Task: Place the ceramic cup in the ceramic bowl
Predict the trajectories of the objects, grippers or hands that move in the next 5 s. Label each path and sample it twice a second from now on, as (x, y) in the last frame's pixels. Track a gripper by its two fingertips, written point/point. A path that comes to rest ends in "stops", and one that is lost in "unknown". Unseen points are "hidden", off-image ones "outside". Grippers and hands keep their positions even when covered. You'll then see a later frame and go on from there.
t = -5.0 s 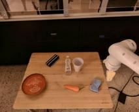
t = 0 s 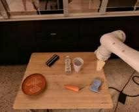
robot's right gripper: (97, 70)/(94, 55) (93, 68)/(91, 53) (90, 67)/(88, 53) (85, 66)/(84, 53) (83, 67)/(81, 53) (82, 67)/(81, 54) (81, 67)/(80, 54) (79, 68)/(79, 55) (82, 68)/(78, 55) (88, 69)/(77, 59) (88, 69)/(77, 60)

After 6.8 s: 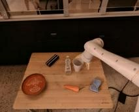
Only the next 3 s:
robot's right gripper: (87, 69)/(75, 61) (86, 69)/(75, 61) (87, 69)/(75, 61) (87, 69)/(75, 61) (87, 69)/(75, 62) (87, 69)/(75, 63) (84, 68)/(79, 66)

